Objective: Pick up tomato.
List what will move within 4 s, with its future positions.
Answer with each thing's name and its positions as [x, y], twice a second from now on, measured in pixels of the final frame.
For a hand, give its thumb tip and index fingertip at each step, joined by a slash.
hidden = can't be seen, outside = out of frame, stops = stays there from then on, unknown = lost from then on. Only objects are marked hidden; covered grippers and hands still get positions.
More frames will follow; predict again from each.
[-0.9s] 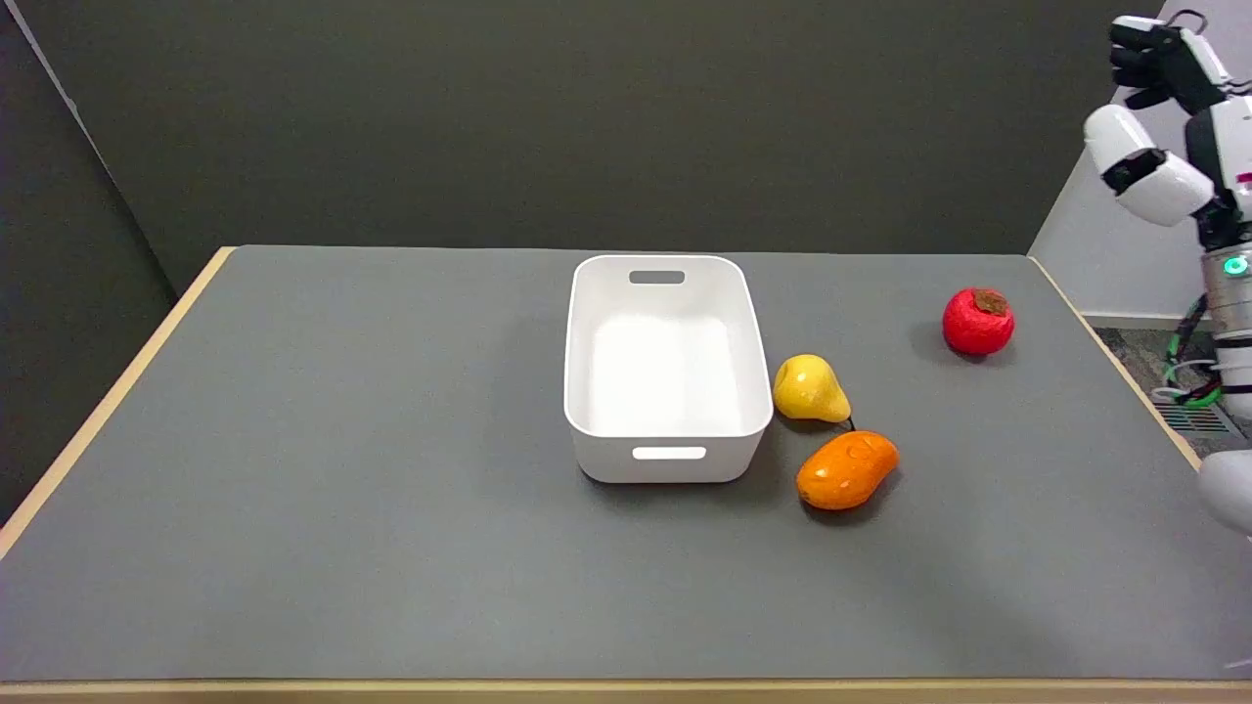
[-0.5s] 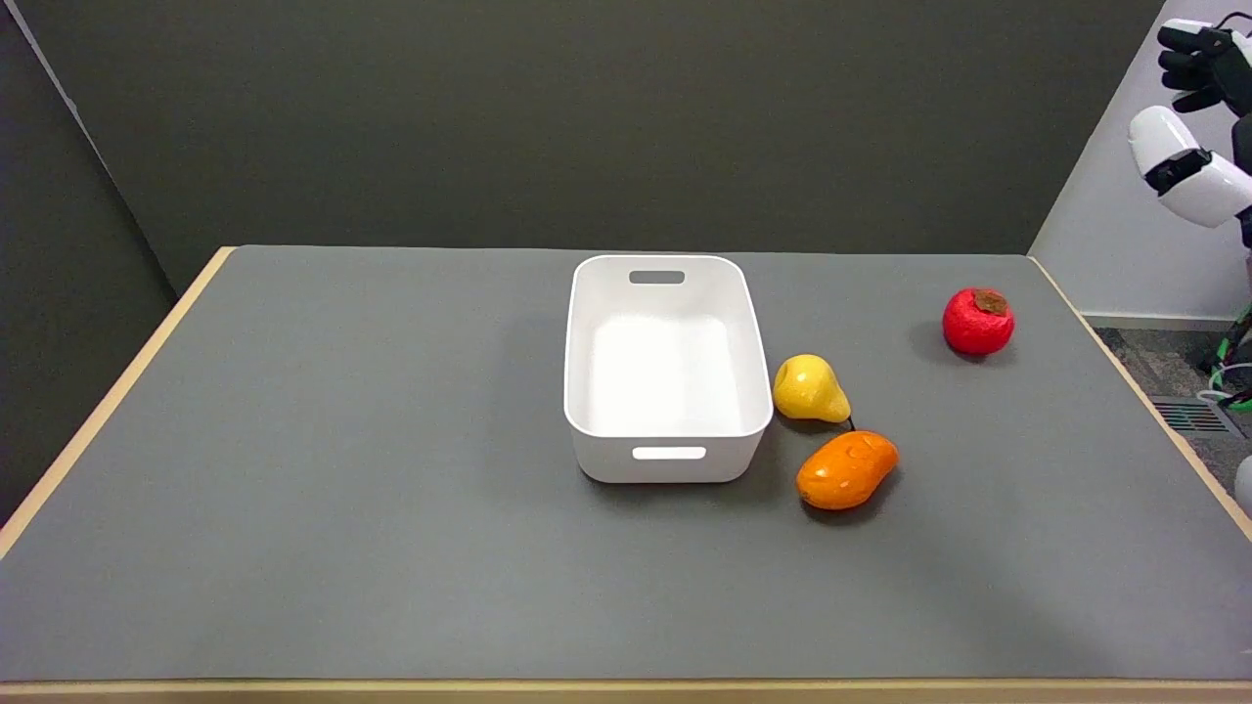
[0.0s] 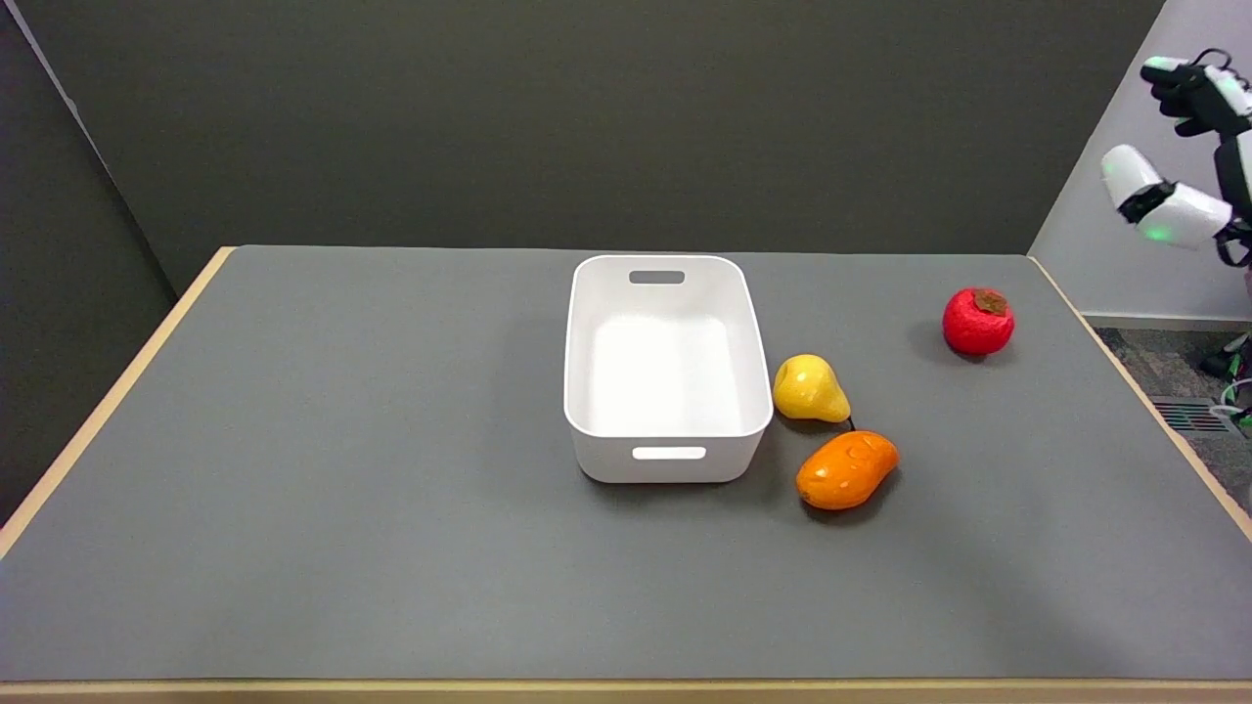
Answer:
five-fingered robot hand: [1109, 156]/[1144, 70] [1053, 207]/[1084, 128] [997, 258]/[1023, 185] [955, 301]/[972, 237] [934, 312]/[955, 249] [921, 325]/[949, 260] [939, 339]/[950, 271] [948, 345]/[952, 288] [935, 356]/[965, 294]

